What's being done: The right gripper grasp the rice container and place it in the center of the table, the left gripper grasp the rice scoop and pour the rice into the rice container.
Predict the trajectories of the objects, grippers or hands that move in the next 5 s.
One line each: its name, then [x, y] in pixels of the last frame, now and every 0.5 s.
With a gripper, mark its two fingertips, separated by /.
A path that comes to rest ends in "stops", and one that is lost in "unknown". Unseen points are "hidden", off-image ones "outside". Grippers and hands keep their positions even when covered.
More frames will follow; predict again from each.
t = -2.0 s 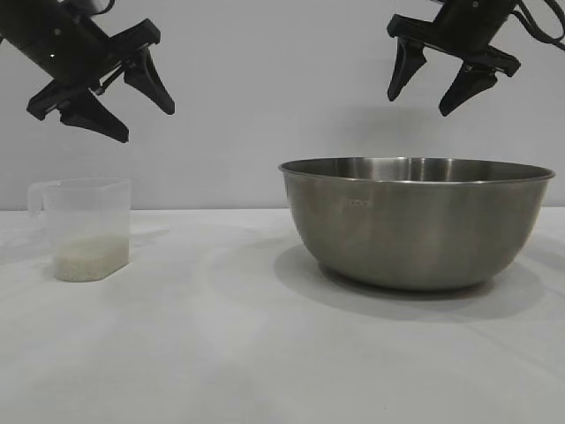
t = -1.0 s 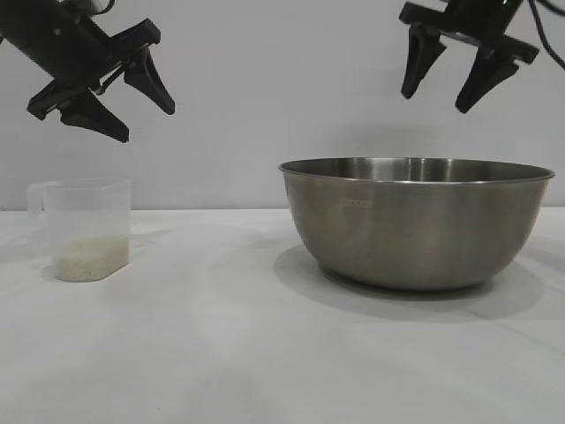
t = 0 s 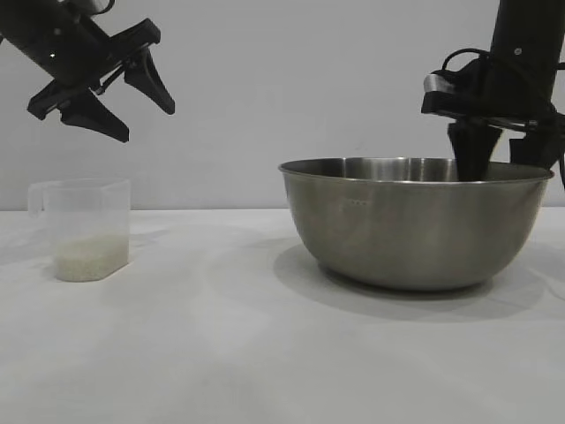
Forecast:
stainless steel bowl: [416, 223] [359, 223] [284, 229] [279, 232] stops
left gripper: [125, 139]/[171, 111] [125, 139]/[171, 111] [125, 139]/[171, 111] [126, 139]/[172, 111] [128, 139]/[174, 110] [129, 139]/[175, 110] [129, 139]/[175, 110] [129, 139]/[175, 110] [131, 139]/[177, 110] [133, 139]/[178, 110] [115, 72]/[160, 49]
right gripper: [469, 198]/[524, 207] [445, 205]/[467, 209] [392, 209]/[403, 213] [361, 194]/[419, 210] [367, 117]/[438, 132] outside outside outside outside outside outside

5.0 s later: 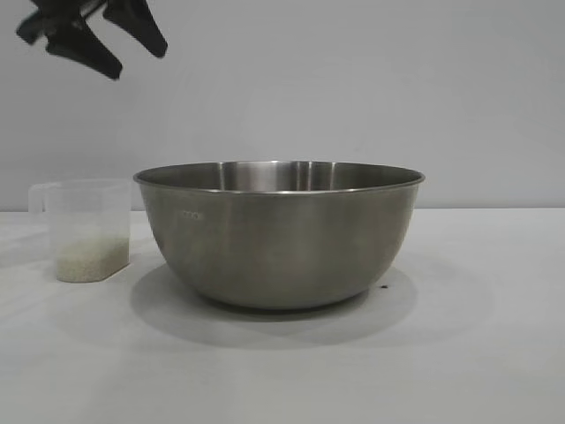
left gripper: [118, 76]/[163, 54] [76, 26]/[123, 1] outside outside outside outside outside outside outside outside outside

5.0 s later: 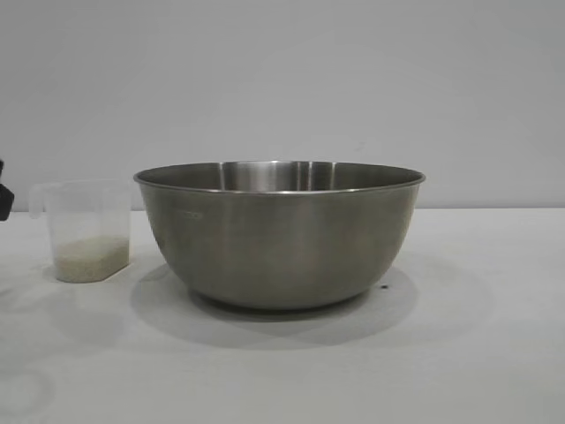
clear plastic measuring cup: [85, 229] [85, 229] [85, 229] [85, 229] [85, 229] [87, 229] [100, 227] [105, 207] [160, 80] [204, 62] [226, 66]
left gripper: outside [37, 201]/[22, 201] [39, 198]/[23, 201] [41, 200]/[28, 201] [43, 198]/[33, 200] [46, 203]/[39, 203] [60, 196]/[55, 196] [68, 177]/[62, 177] [132, 45]/[129, 41] [198, 12]/[196, 5] [246, 13]/[246, 4]

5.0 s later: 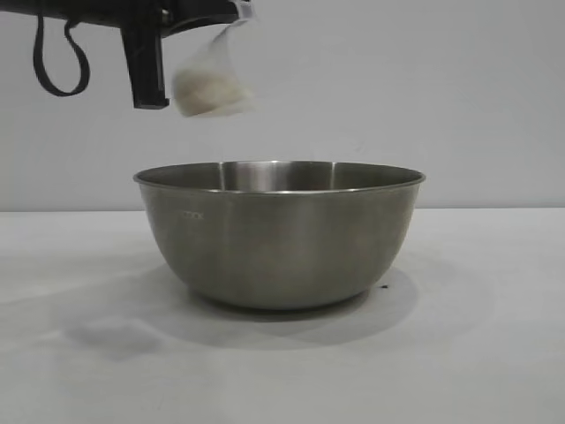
clear plastic measuring cup: [225, 65] [238, 67] [243, 67] [249, 66] [265, 68] [242, 63] [211, 56] [133, 61] [105, 158] [85, 217] [75, 226]
left gripper: [245, 13]/[244, 4] [262, 14]/[268, 3] [271, 17]/[280, 5] [278, 20]/[291, 8] [295, 23]/[308, 10] [256, 17]/[264, 7] [207, 10]/[207, 4] [110, 26]/[104, 23] [73, 124]/[67, 122] [44, 186]/[38, 184] [49, 220]/[19, 207]

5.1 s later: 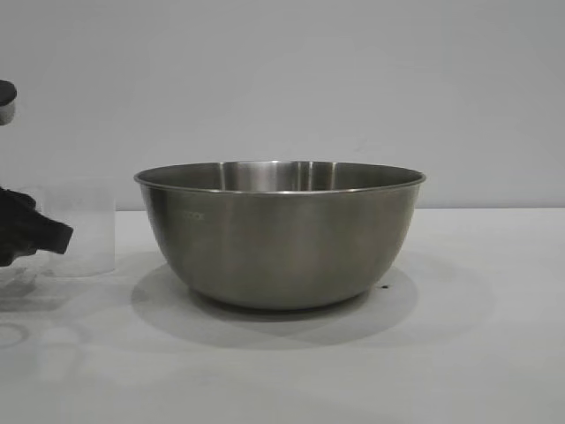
left gripper: [51, 226]/[16, 210] outside outside [29, 70]/[0, 49] outside outside outside outside outside outside outside

